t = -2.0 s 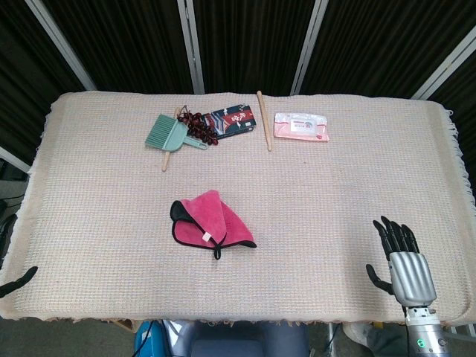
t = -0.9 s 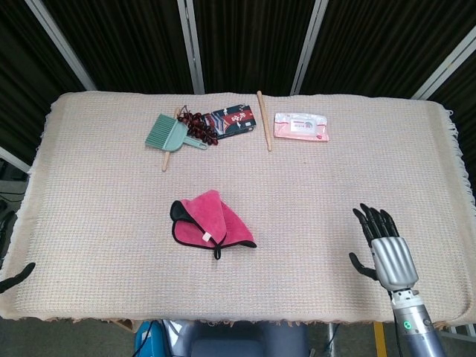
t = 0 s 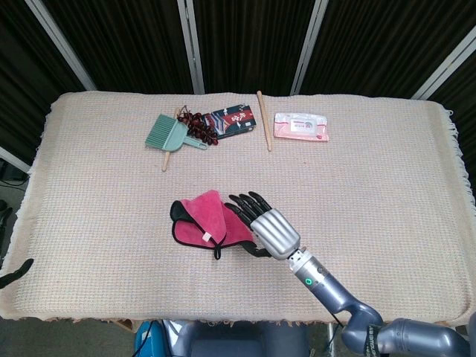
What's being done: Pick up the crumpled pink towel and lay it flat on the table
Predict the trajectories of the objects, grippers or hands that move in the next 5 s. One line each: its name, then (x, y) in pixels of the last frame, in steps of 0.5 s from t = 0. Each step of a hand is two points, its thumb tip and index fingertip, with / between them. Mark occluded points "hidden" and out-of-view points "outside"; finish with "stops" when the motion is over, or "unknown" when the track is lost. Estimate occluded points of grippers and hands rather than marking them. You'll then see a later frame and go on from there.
pink towel with black trim: (210, 222) (210, 222) (210, 222) (210, 222) (210, 222) (210, 221) (211, 221) (211, 221) (220, 211) (230, 191) (230, 179)
left robot hand: (32, 260)/(11, 208) (36, 260)/(17, 210) (38, 260)/(20, 210) (39, 260)/(20, 210) (39, 260)/(20, 210) (39, 260)/(20, 210) (42, 261)/(24, 211) (42, 262)/(25, 212) (56, 254)/(39, 204) (86, 232)/(71, 181) (123, 204)/(111, 154)
right robot hand: (244, 244)/(225, 204) (234, 245)/(216, 208) (225, 249)/(207, 213) (218, 249)/(202, 212) (218, 244)/(205, 204) (223, 231)/(213, 208) (225, 229)/(222, 219) (227, 227)/(222, 216) (237, 194)/(231, 177) (240, 168)/(232, 148) (238, 157)/(229, 136)

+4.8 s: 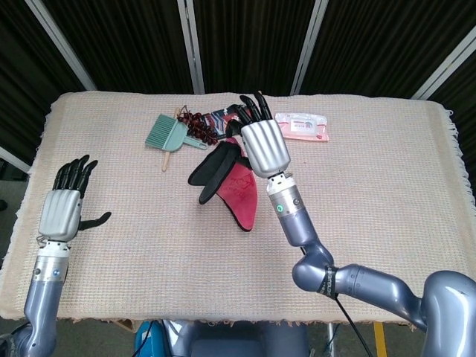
pink towel with black trim: (228, 180) (231, 178) (226, 180) (229, 176) (229, 176) (229, 178) (226, 177) (222, 176) (222, 174) (226, 158) (238, 145)
left robot hand: (110, 213)/(97, 161) (144, 190)/(133, 144) (183, 181)/(176, 145) (193, 183)/(190, 152) (198, 182)/(194, 160) (202, 184)/(202, 162) (198, 177)/(195, 160) (194, 171)/(189, 157) (186, 153)/(184, 146) (190, 143)/(190, 132) (213, 123)/(213, 112)
right robot hand: (238, 158)/(229, 138) (238, 156)/(228, 135) (231, 159)/(222, 138) (235, 155)/(226, 134) (236, 156)/(227, 134) (236, 159)/(227, 137) (237, 161)/(228, 139) (237, 163)/(228, 141) (252, 164)/(244, 144) (266, 158)/(260, 138) (274, 128)/(268, 109)

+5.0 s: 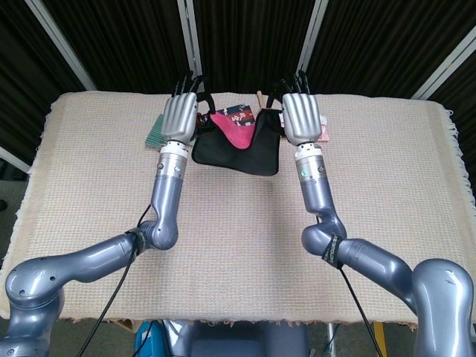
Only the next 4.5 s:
pink towel with black trim: (238, 145) (242, 155) (237, 180) (232, 199) (229, 208) (228, 215) (228, 219) (229, 227) (231, 231) (231, 231)
left robot hand: (213, 123)/(213, 112) (220, 158)/(219, 147) (200, 198)/(199, 188) (185, 227)/(185, 217) (180, 240)/(179, 232) (178, 251)/(176, 246) (178, 258)/(176, 253) (175, 274)/(178, 244) (155, 273)/(160, 224) (74, 266)/(63, 214)
right robot hand: (274, 128)/(268, 109) (274, 155)/(266, 135) (268, 191)/(264, 178) (266, 218)/(266, 210) (274, 232)/(273, 226) (282, 244)/(280, 237) (282, 253)/(280, 246) (283, 263)/(278, 237) (296, 264)/(290, 224) (334, 266)/(331, 224)

